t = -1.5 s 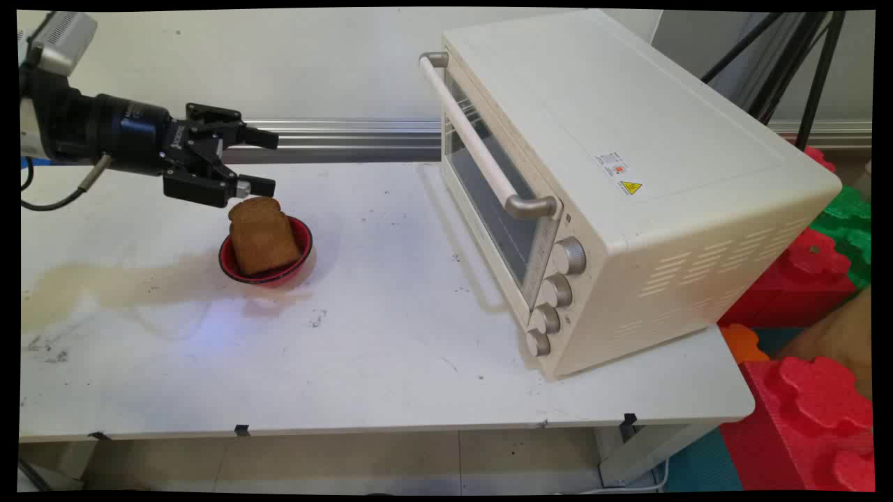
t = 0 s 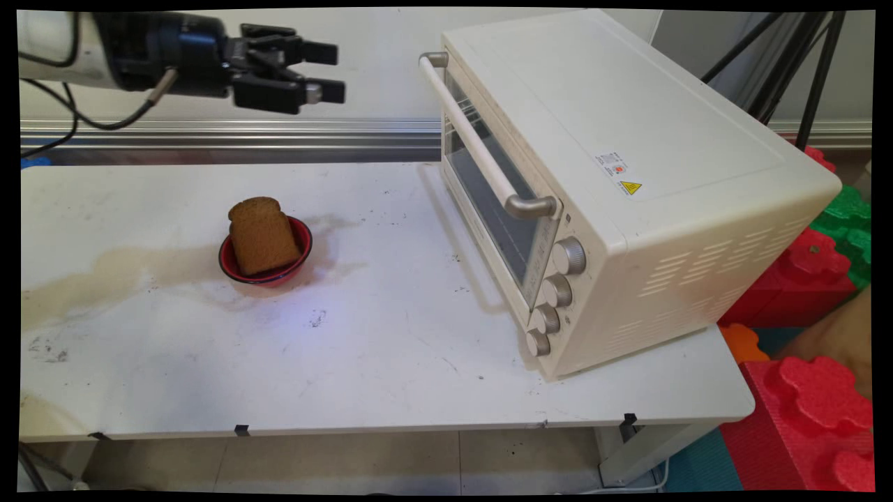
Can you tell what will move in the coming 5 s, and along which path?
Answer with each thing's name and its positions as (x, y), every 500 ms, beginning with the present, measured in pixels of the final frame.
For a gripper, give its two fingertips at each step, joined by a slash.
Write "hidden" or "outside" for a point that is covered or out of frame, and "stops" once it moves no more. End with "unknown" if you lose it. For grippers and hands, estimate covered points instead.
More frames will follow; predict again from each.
glass toaster oven door with handle: (490, 179) (490, 179) (490, 179) (490, 179) (490, 179) (488, 179) (483, 182) (478, 185) (465, 192) (450, 201) (435, 211)
black robot gripper: (345, 92)/(338, 54) (404, 89)/(391, 52) (446, 96)/(428, 59) (471, 106)/(452, 70) (478, 105)/(464, 82) (475, 105)/(471, 97) (469, 116)/(467, 108) (463, 127)/(462, 119) (443, 146)/(443, 138) (417, 168)/(416, 160) (391, 191)/(390, 182)

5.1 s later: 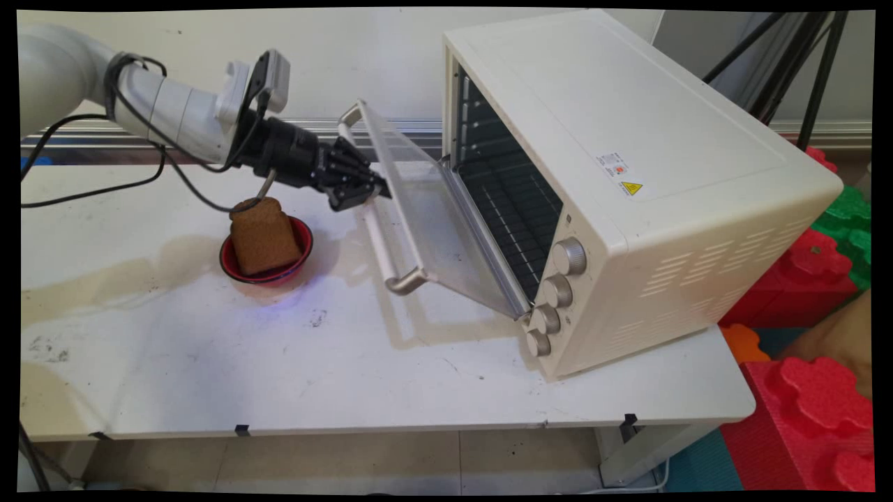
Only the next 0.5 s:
glass toaster oven door with handle: (433, 212) (418, 226)
black robot gripper: (388, 194)/(386, 185) (366, 223)/(363, 214)

